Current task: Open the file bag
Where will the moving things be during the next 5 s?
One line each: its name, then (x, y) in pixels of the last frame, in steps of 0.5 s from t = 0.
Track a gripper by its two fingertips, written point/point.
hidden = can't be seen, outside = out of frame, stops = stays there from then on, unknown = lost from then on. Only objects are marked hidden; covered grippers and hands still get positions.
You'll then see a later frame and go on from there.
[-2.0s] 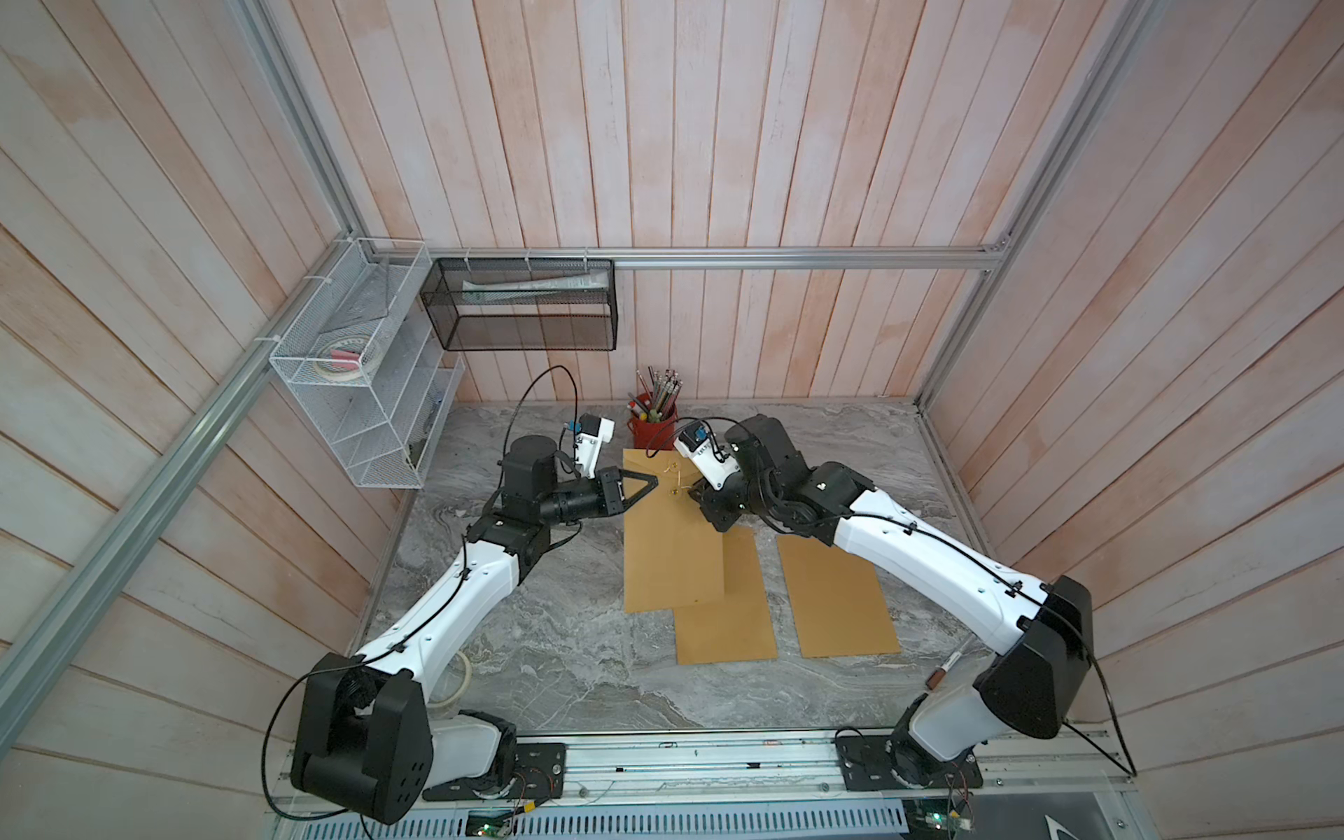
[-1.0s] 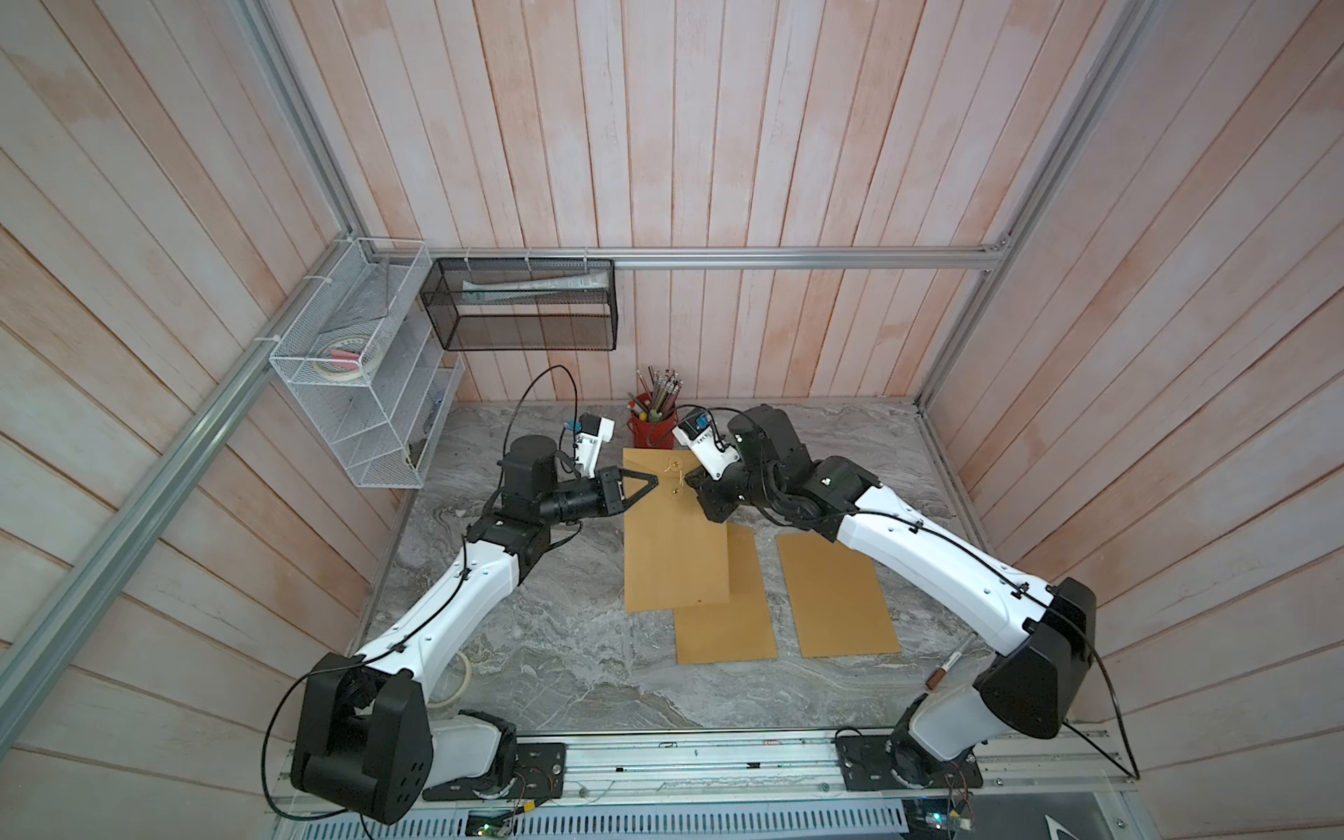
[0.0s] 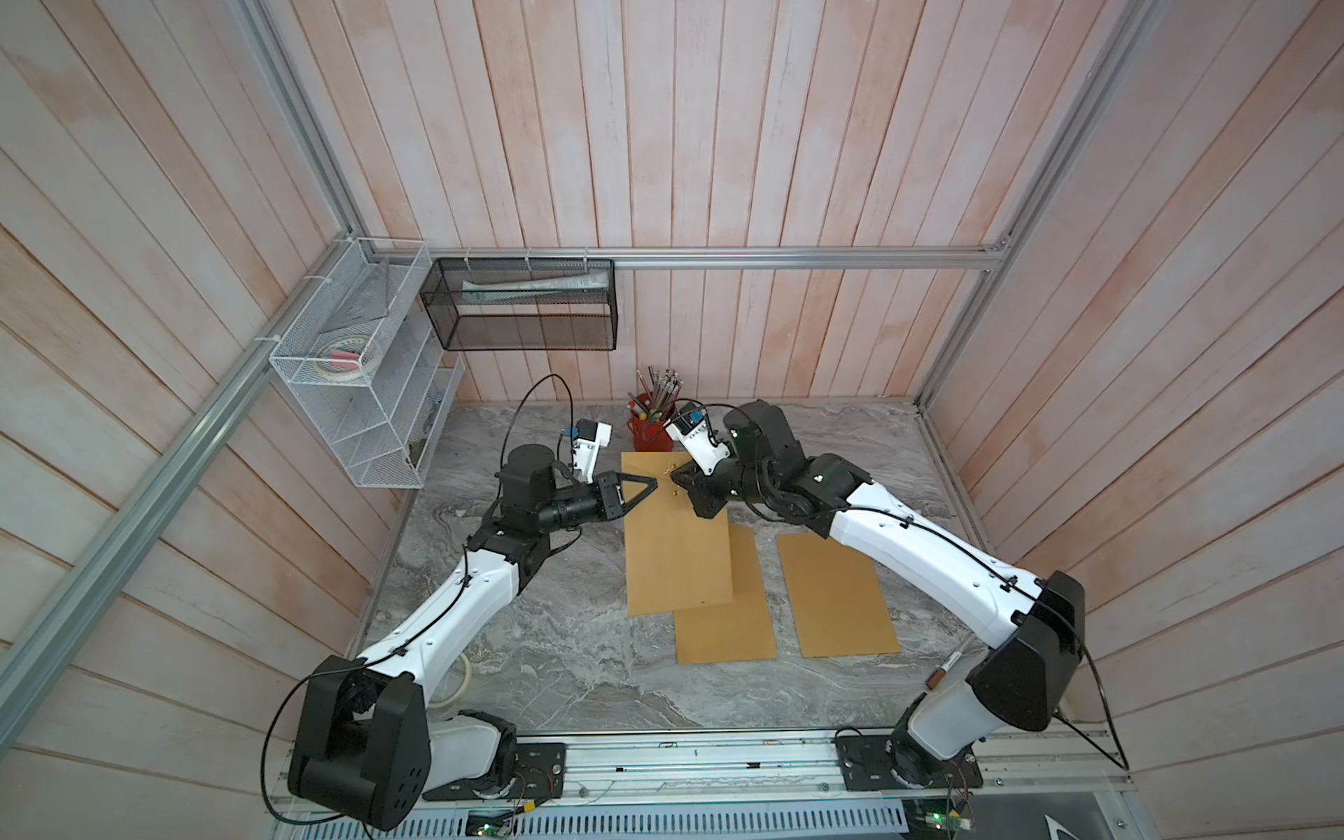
brown paper file bag: (676, 531) (676, 533) (676, 527) (664, 504) (663, 510) (662, 515) (661, 520) stops
robot's left gripper: (656, 484)/(656, 484) (655, 487)/(655, 487) (652, 480)/(652, 480) (633, 461)/(633, 461) (632, 460)/(632, 460) (635, 470)/(635, 469) (636, 471)/(637, 471) stops
robot's right gripper: (672, 478)/(673, 477) (665, 475)/(666, 475) (653, 479)/(653, 479) (662, 499)/(663, 499) (708, 460)/(708, 460) (687, 437)/(688, 436) (687, 478)/(700, 464) (682, 496)/(695, 478) (678, 499)/(689, 482) (680, 490)/(681, 489) (663, 468)/(663, 468)

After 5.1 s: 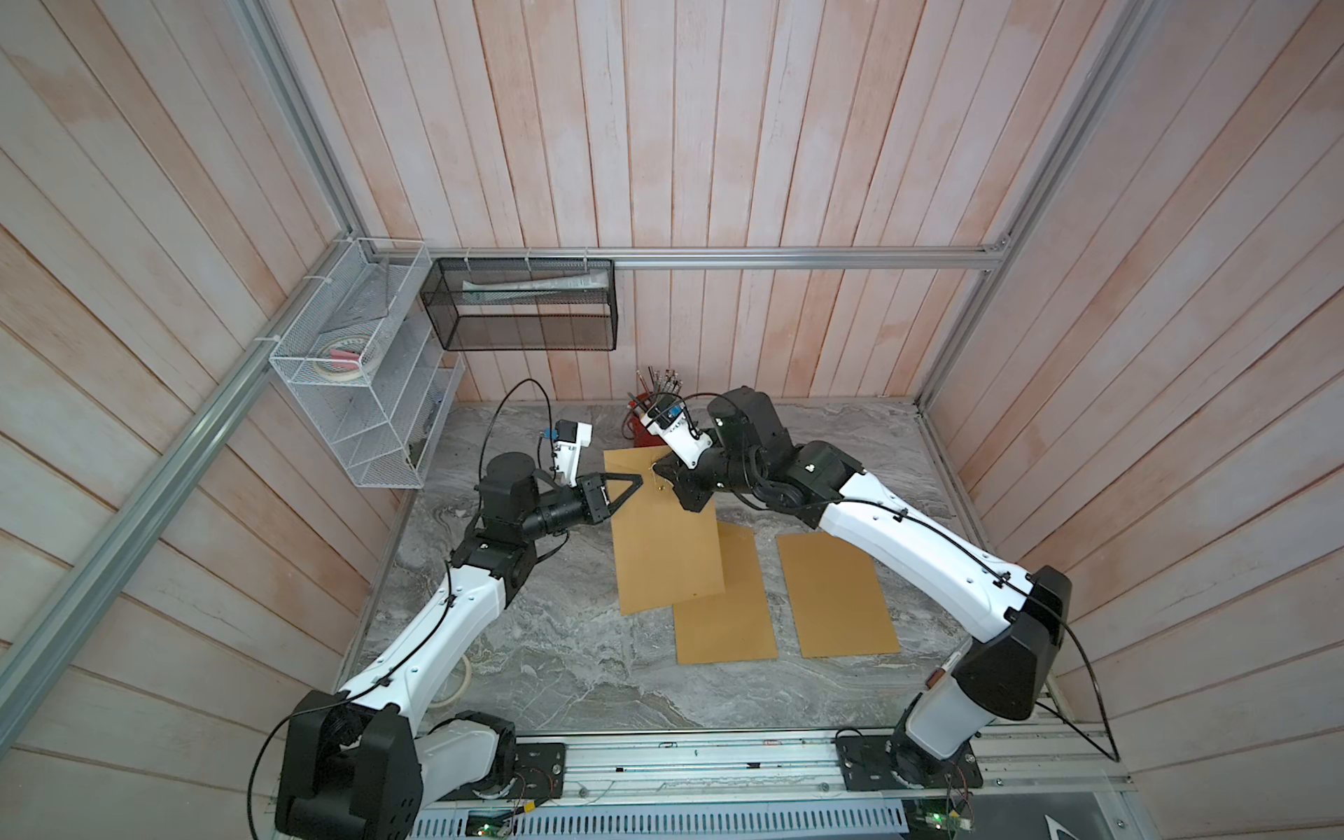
brown paper file bag: (664, 527) (662, 518) (659, 510) (657, 513) (657, 514) (651, 495) (646, 489) (633, 474) (641, 493) (649, 510) (648, 498)
robot's left gripper: (640, 481)/(641, 481) (633, 470)/(634, 470) (629, 466)/(630, 466) (629, 473)/(629, 473) (627, 469)/(627, 469) (617, 455)/(617, 455) (611, 454)/(611, 454) (593, 439)/(593, 439) (600, 459)/(600, 459) (621, 477)/(621, 477) (614, 461)/(614, 460)
robot's right gripper: (654, 469)/(654, 468) (646, 491)/(646, 491) (694, 452)/(694, 452) (659, 425)/(660, 425) (636, 480)/(637, 480) (689, 480)/(689, 480) (665, 479)/(665, 478) (656, 503)/(656, 503) (704, 435)/(704, 435) (626, 420)/(626, 420) (593, 499)/(594, 499)

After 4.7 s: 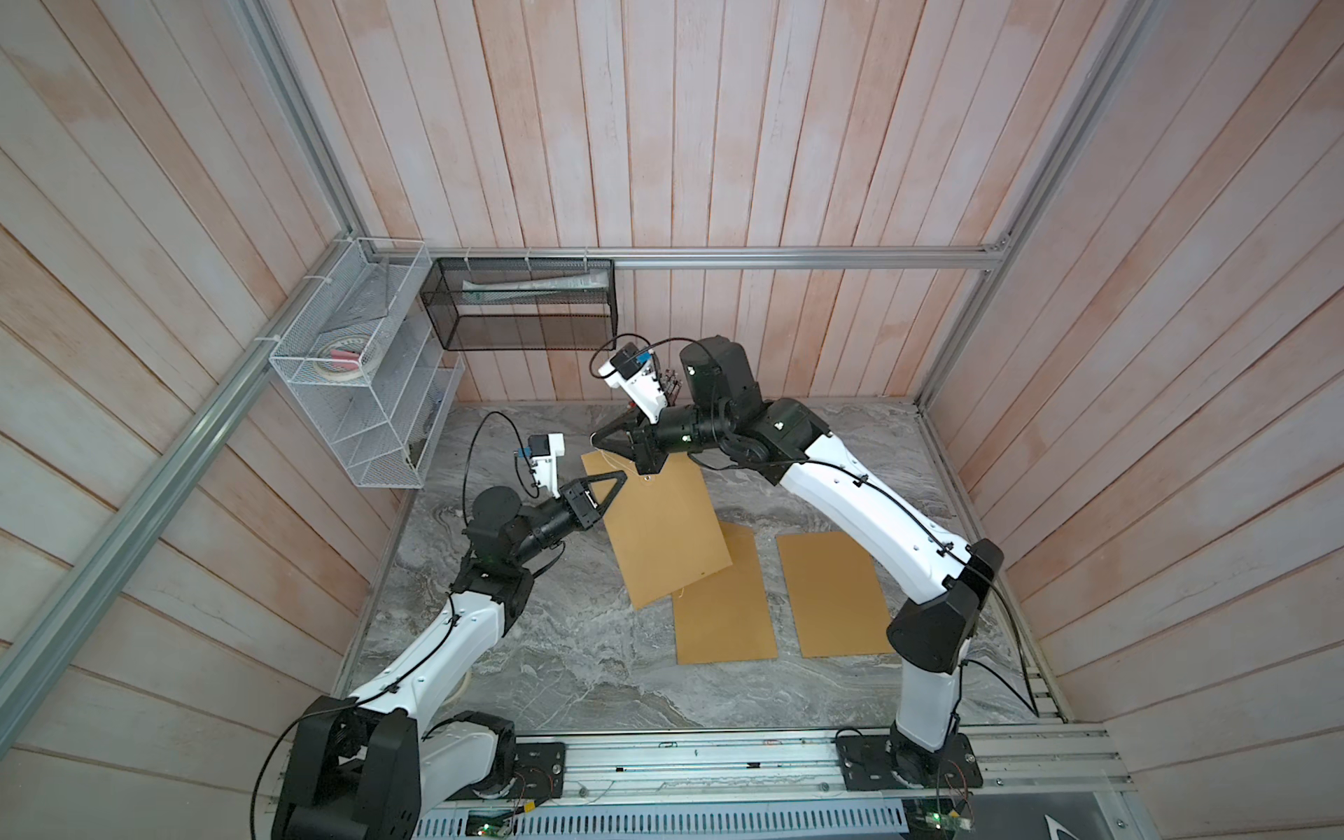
brown paper file bag: (655, 517) (643, 485) (632, 472) (626, 467) (625, 468) (632, 494) (646, 517) (658, 517) (664, 521) stops
robot's left gripper: (625, 476)/(625, 476) (604, 451)/(604, 451) (592, 442)/(592, 442) (587, 438)/(587, 438) (578, 434)/(578, 433) (600, 461)/(600, 461) (614, 471)/(615, 471) (635, 472)/(635, 472) (638, 478)/(638, 478) (642, 487)/(642, 487) (643, 489)/(643, 489)
robot's right gripper: (592, 441)/(592, 441) (628, 506)/(628, 506) (689, 459)/(689, 459) (679, 468)/(680, 468) (699, 483)/(699, 483) (734, 417)/(735, 416) (754, 422)/(766, 415) (715, 460)/(726, 452) (702, 451)/(712, 443) (698, 449)/(703, 441) (698, 450)/(699, 448)

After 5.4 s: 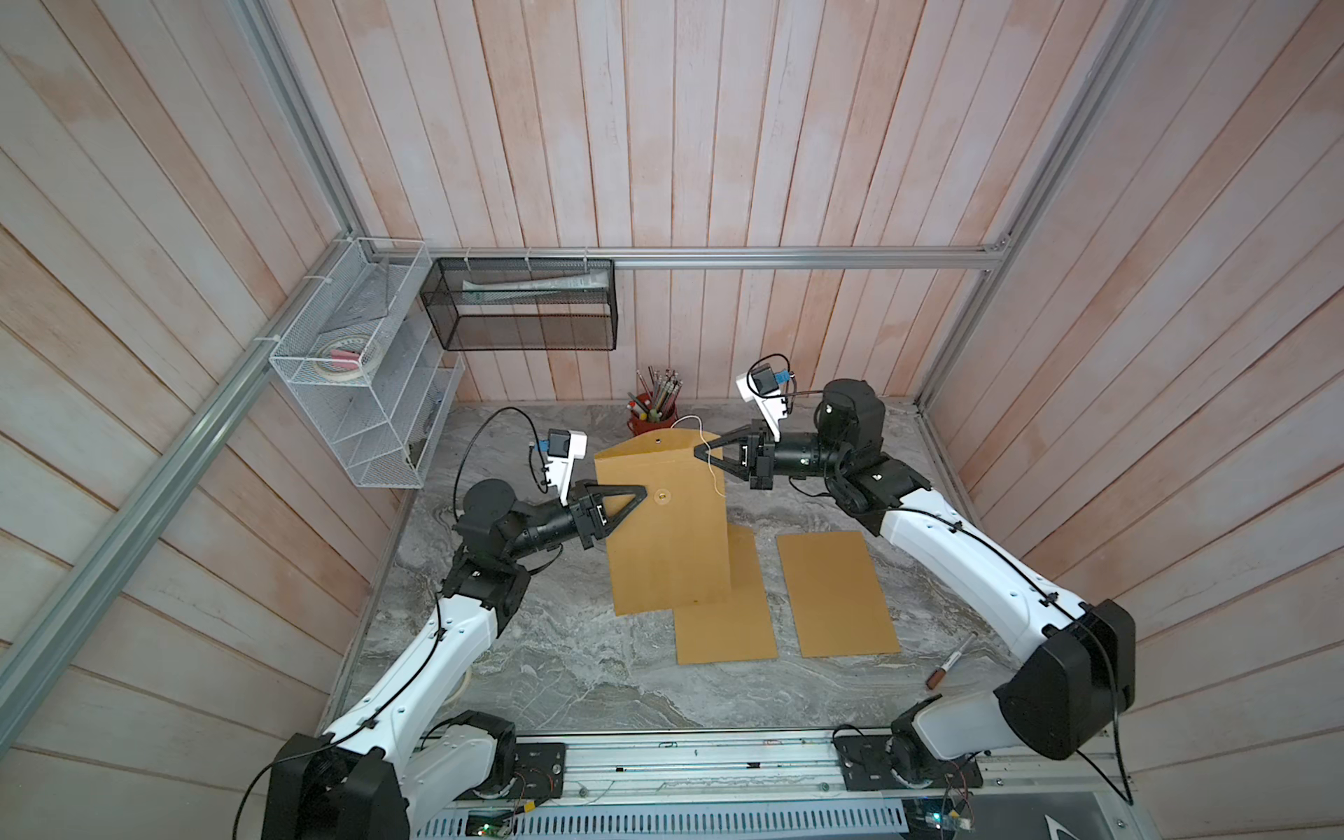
brown paper file bag: (666, 523) (670, 535) (659, 529) (652, 530) (653, 544) (635, 574) (622, 594) stops
robot's left gripper: (641, 488)/(645, 492) (642, 465)/(642, 466) (624, 453)/(624, 453) (600, 453)/(608, 456) (548, 466)/(562, 466) (549, 477)/(564, 477) stops
robot's right gripper: (696, 451)/(696, 450) (696, 465)/(696, 464) (692, 480)/(693, 477) (686, 488)/(686, 488) (686, 507)/(687, 506) (656, 540)/(657, 540) (650, 554)/(650, 555) (649, 560)/(650, 560) (647, 560)/(652, 562) (650, 558)/(659, 561) (656, 538)/(665, 541)

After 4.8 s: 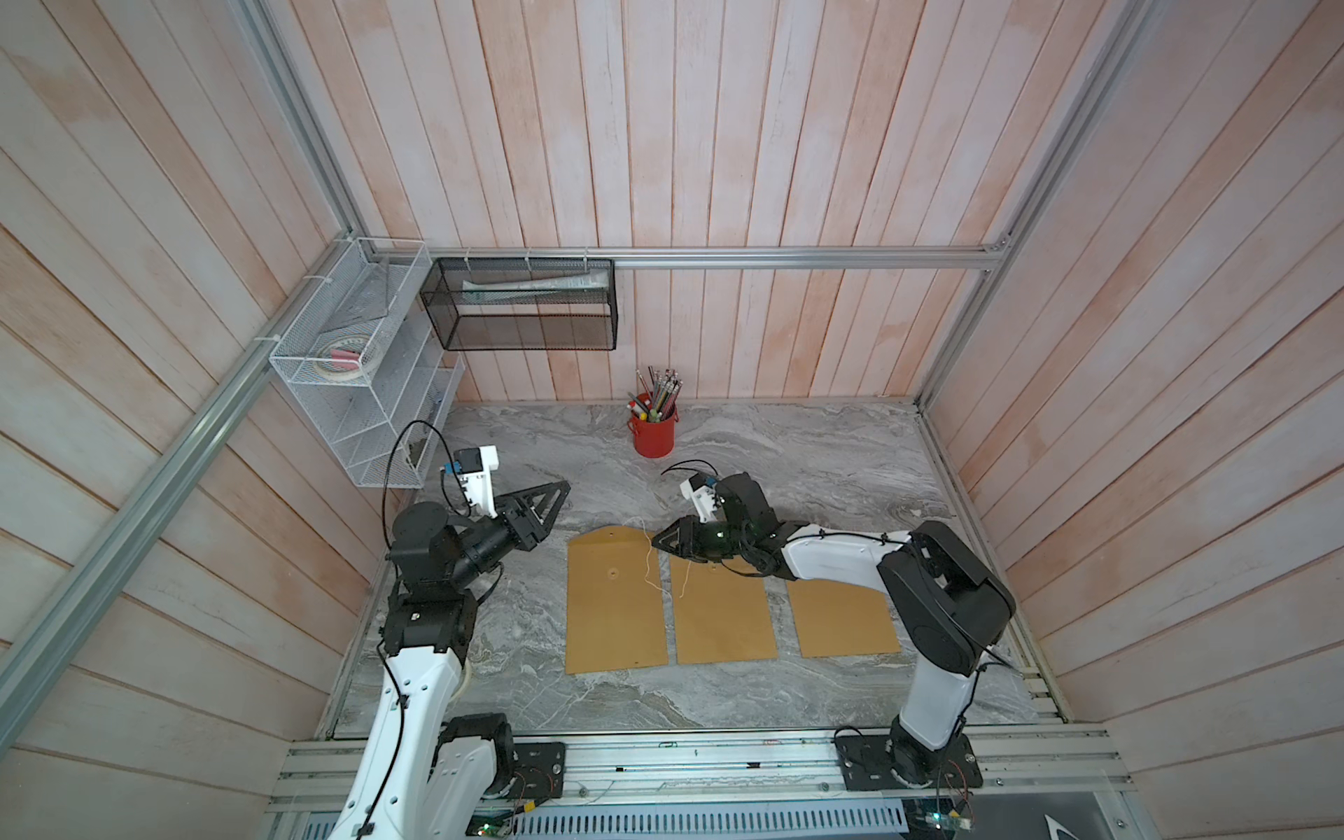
robot's left gripper: (554, 487)/(568, 486) (562, 490)/(575, 489) (665, 537)/(689, 535) (737, 542)/(767, 541) (764, 550)/(795, 546) (785, 563)/(813, 558) (791, 577)/(818, 573) (795, 578)/(821, 573) (796, 574)/(820, 570) (798, 571)/(821, 567) (778, 569)/(805, 567)
robot's right gripper: (653, 543)/(661, 545) (688, 513)/(698, 516) (802, 512)/(819, 522) (867, 529)/(893, 549) (871, 545)/(896, 565) (865, 555)/(891, 573) (858, 562)/(884, 580) (854, 559)/(879, 576) (852, 553)/(875, 569) (854, 557)/(876, 573) (860, 559)/(885, 575)

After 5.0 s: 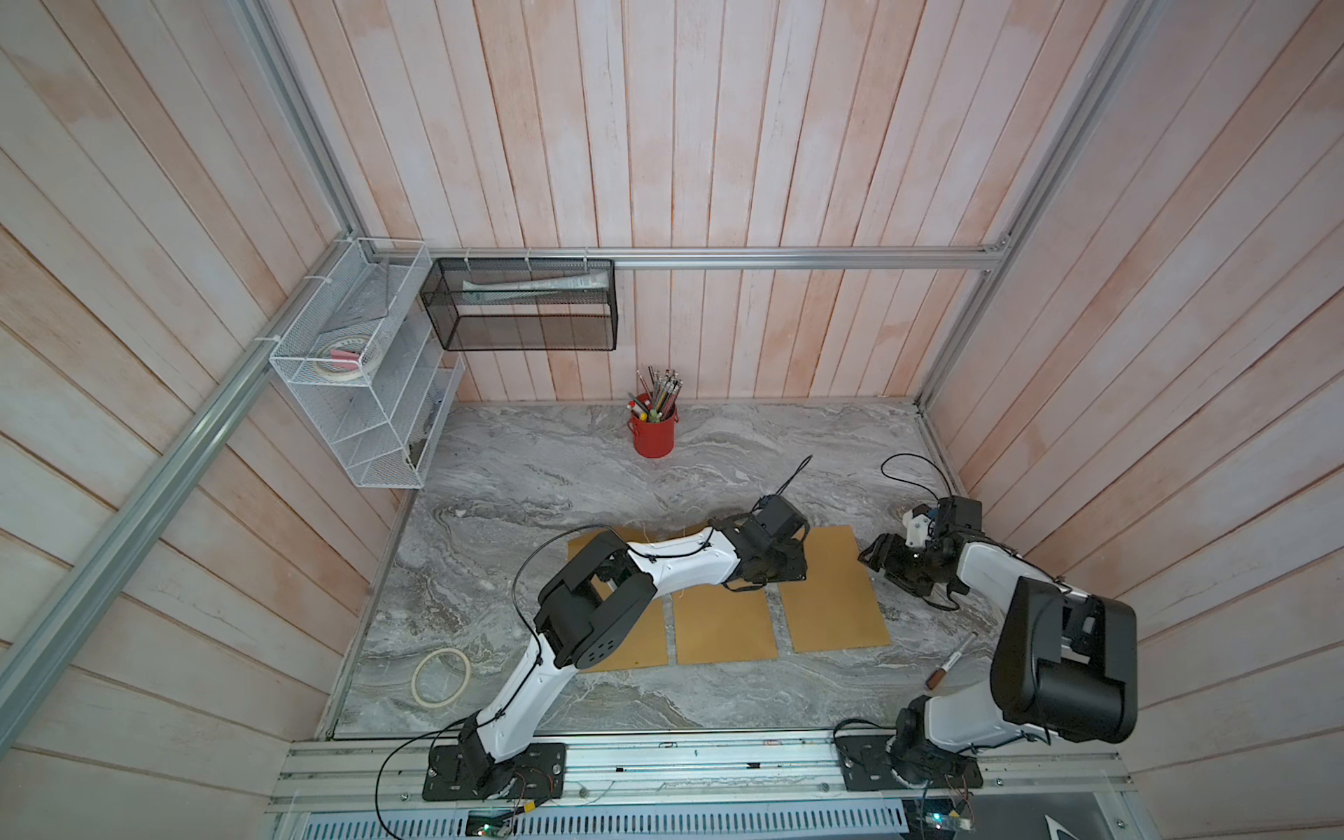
brown paper file bag: (827, 588) (827, 588) (832, 588) (832, 576) (832, 570) (833, 567) (844, 545) (841, 513) (813, 486) (793, 472) (781, 468)
robot's left gripper: (779, 569)/(806, 567) (772, 572)/(799, 570) (781, 569)/(807, 567) (779, 562)/(804, 560) (780, 561)/(806, 559) (788, 561)/(813, 558) (776, 552)/(808, 546) (781, 498)/(816, 492) (750, 494)/(778, 487) (758, 475)/(775, 472) (751, 469)/(764, 467)
robot's right gripper: (860, 559)/(885, 575) (857, 560)/(882, 576) (847, 557)/(871, 571) (847, 547)/(869, 560) (854, 532)/(868, 539) (845, 544)/(854, 550) (857, 529)/(857, 529) (862, 492)/(862, 493) (826, 466)/(826, 466) (812, 455)/(813, 455) (801, 453)/(802, 453)

